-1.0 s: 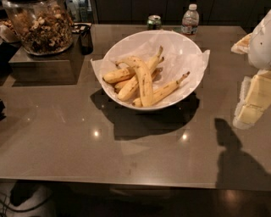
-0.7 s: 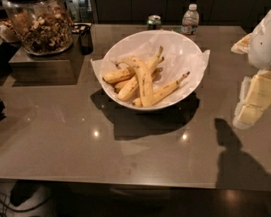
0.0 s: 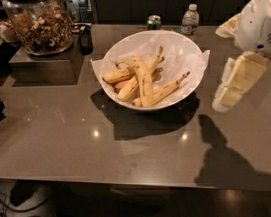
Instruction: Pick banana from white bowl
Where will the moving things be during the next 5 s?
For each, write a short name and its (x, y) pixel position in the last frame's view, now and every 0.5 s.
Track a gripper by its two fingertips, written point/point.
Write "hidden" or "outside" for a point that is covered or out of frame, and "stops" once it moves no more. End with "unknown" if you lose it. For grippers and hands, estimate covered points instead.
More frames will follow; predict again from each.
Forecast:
robot gripper: (219, 108)/(217, 32) (200, 94)/(206, 22) (198, 93)/(206, 22) (184, 88)/(194, 24) (169, 84)/(181, 26) (156, 81)/(170, 32) (145, 84)/(162, 46) (146, 83)/(164, 44) (142, 84)/(163, 48) (136, 86)/(156, 53) (132, 87)/(152, 56)

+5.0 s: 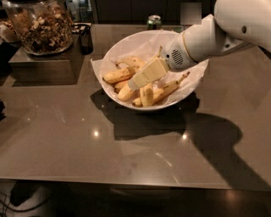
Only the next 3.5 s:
curved yellow banana: (141, 76) (141, 76) (141, 76) (141, 76) (142, 76) (142, 70) (161, 59) (179, 53)
long-stemmed yellow banana: (139, 78) (139, 78) (139, 78) (138, 77) (138, 77) (147, 86) stops
robot gripper: (132, 87)/(152, 56) (129, 88)/(149, 58) (130, 87)/(149, 61) (135, 83)/(144, 70) (138, 81)/(142, 72) (140, 75)/(143, 66) (162, 67)/(164, 56) (182, 63)/(183, 49)

